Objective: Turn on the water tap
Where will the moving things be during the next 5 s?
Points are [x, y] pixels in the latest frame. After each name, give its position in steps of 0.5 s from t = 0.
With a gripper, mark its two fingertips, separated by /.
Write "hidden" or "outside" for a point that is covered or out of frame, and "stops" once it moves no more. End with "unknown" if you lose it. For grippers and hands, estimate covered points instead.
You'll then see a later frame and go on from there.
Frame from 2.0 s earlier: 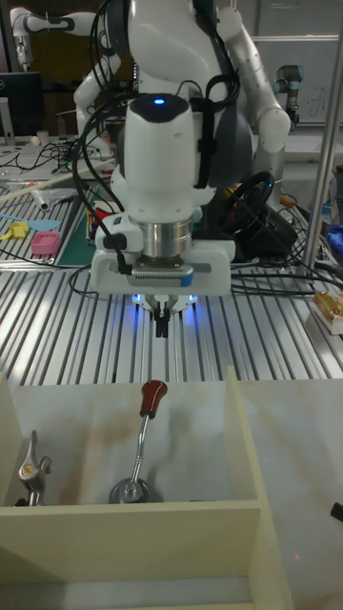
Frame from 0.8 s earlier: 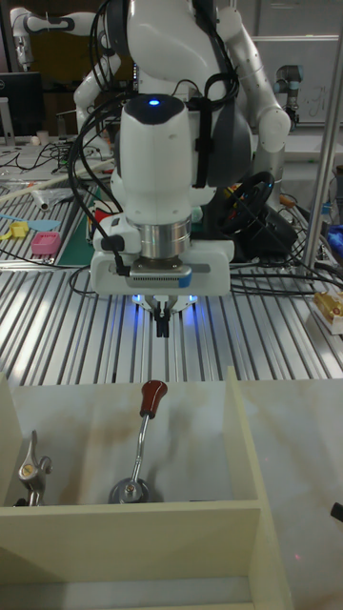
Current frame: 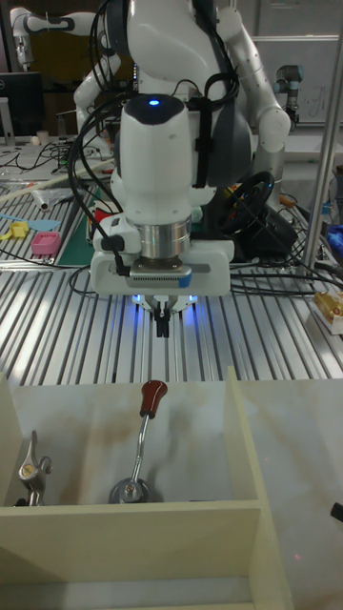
robot gripper: [160, 337]/[166, 337] [159, 339]/[166, 339] [159, 341]/[165, 341] [158, 348]/[164, 349] [156, 365]/[162, 365] [153, 380]/[159, 381] [149, 390]/[155, 390] [149, 390]/[155, 391] [148, 395]/[154, 396] [133, 409]/[140, 411] [115, 427]/[122, 428]

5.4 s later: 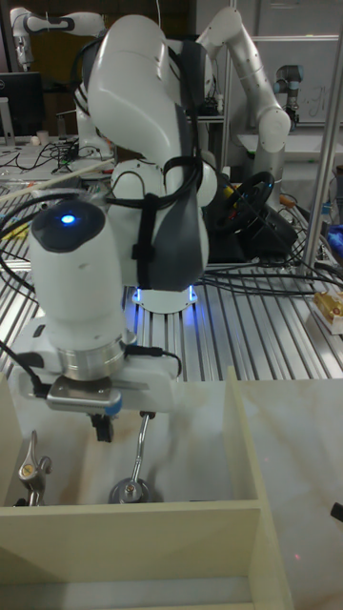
robot gripper: [101, 441]/[108, 442] [86, 440]/[93, 441] [71, 439]/[79, 440] [62, 437]/[69, 438] [52, 435]/[60, 436] [45, 433]/[53, 434] [40, 436]/[47, 436] [35, 438]/[42, 439] [31, 440]/[38, 440] [28, 440]/[36, 441] [26, 441]/[33, 441]

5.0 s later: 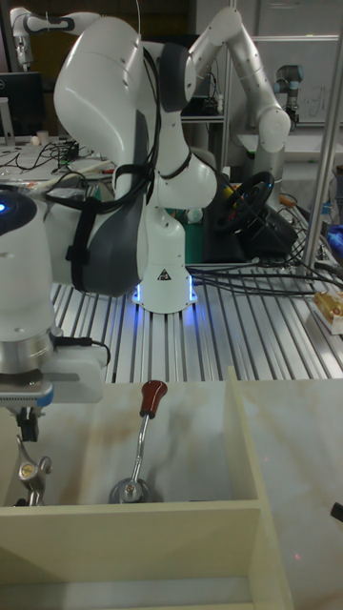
silver tap handle: [26, 463] [24, 464] [23, 465] [21, 467] [20, 469] [19, 470] [19, 470] stops
robot gripper: [26, 441]/[33, 441] [17, 444]/[25, 445] [9, 448]/[17, 448] [6, 452]/[13, 453] [3, 457]/[10, 458] [1, 460]/[8, 461] [1, 461]/[7, 462] [1, 461]/[7, 462] [1, 462]/[7, 463] [0, 464]/[6, 465] [0, 467]/[5, 468]

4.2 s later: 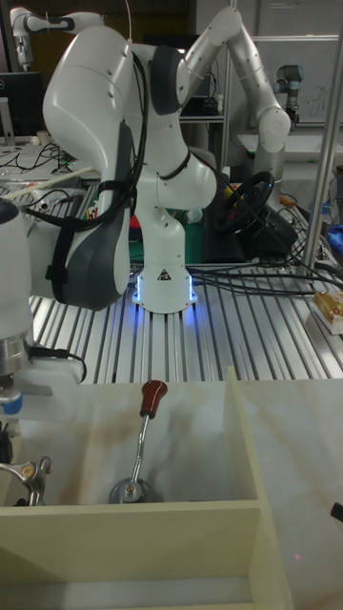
robot gripper: [1, 463]/[6, 464] [0, 465]/[6, 467] [0, 467]/[5, 469] [0, 467]/[5, 469] [0, 469]/[5, 471] [3, 466]/[7, 468] [20, 443]/[26, 444] [37, 420]/[44, 421] [52, 402]/[60, 403] [69, 389]/[76, 390] [86, 380]/[93, 382]

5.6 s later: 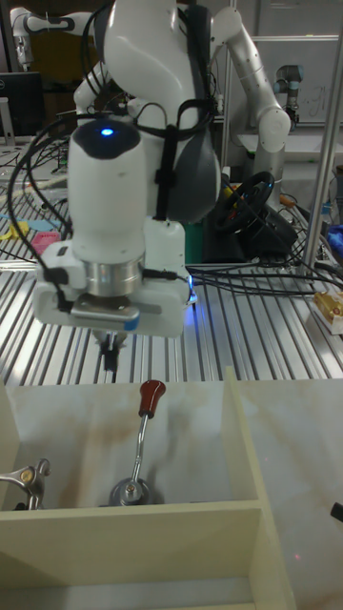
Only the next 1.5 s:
robot gripper: [107, 370]/[114, 371] [140, 345]/[147, 346] [158, 332]/[165, 333] [165, 328]/[172, 328]

